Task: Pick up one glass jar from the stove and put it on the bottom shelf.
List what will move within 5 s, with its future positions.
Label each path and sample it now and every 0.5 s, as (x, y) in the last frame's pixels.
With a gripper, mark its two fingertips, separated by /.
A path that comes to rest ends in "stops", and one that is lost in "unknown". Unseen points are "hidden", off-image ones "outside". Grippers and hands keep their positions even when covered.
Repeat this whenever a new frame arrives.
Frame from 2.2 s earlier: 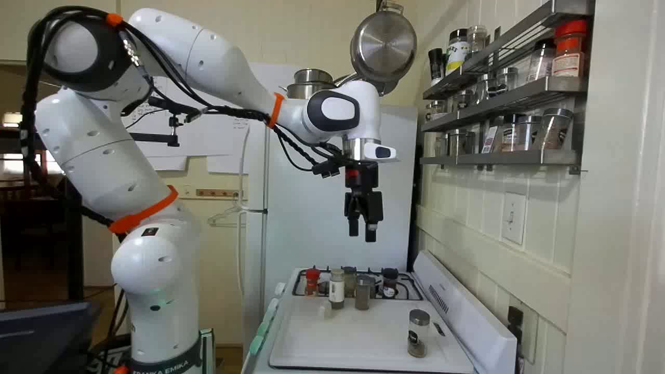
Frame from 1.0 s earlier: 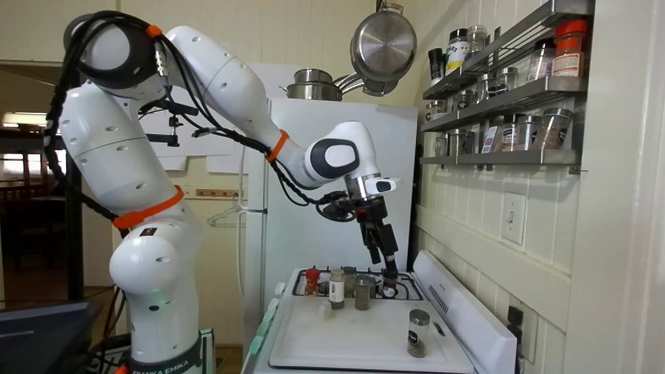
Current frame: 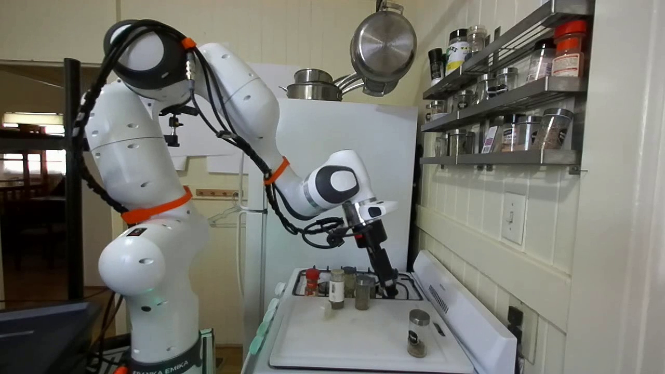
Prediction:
gripper: (394, 295)/(386, 287) (397, 303)/(394, 295) (407, 310)/(407, 301) (416, 317)/(414, 306) (416, 323)/(414, 311) (410, 330)/(410, 317) (411, 339)/(413, 326) (417, 344)/(419, 331) (420, 345)/(422, 333) stops

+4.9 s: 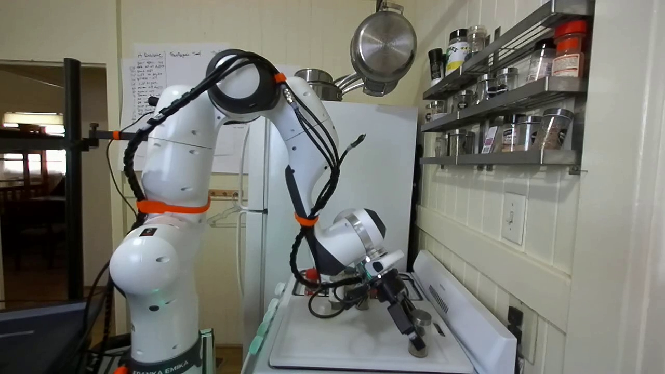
glass spice jar with silver lid and black label: (419, 333) (423, 333) (427, 331) (428, 330) (425, 314) (424, 280) (425, 240) (431, 195) (435, 176) (438, 162) (442, 147)
gripper: (423, 346)/(424, 334) (425, 344)/(425, 333) (429, 345)/(429, 338) (430, 345)/(430, 338) (428, 330)/(427, 324) (428, 295)/(426, 292) (431, 252)/(427, 251) (438, 206)/(432, 209) (444, 179)/(438, 184) (446, 168)/(440, 173) (452, 149)/(446, 156)

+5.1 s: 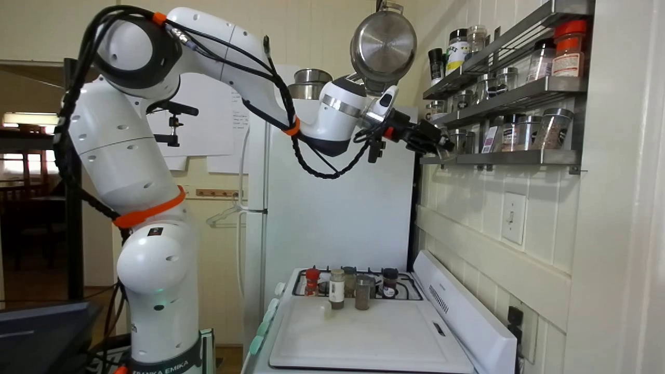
glass spice jar with silver lid and black label: (443, 145) (445, 143) (446, 142) (449, 138) (451, 137) (452, 137) (456, 136) (460, 136) (465, 136) (469, 137) (472, 138)
gripper: (453, 148)/(446, 154) (454, 147)/(447, 151) (454, 148)/(446, 152) (458, 140)/(451, 144) (457, 145)/(451, 147) (457, 145)/(451, 146) (461, 144)/(456, 144) (467, 145)/(462, 145) (472, 145)/(467, 145) (476, 145)/(471, 146) (479, 146)/(473, 147)

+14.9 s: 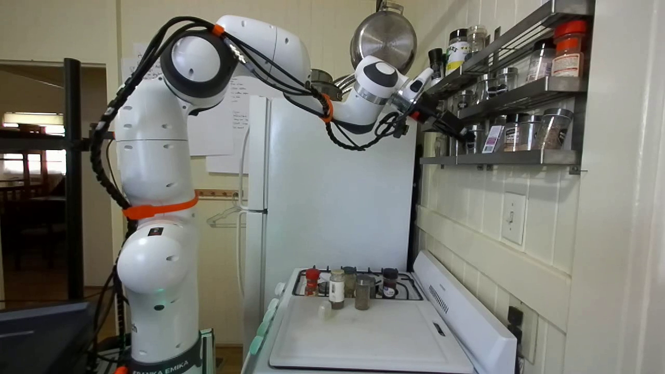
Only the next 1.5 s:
gripper: (473, 138)/(467, 141) (466, 141)/(460, 144) (452, 145)/(444, 148) (427, 165)/(420, 163)

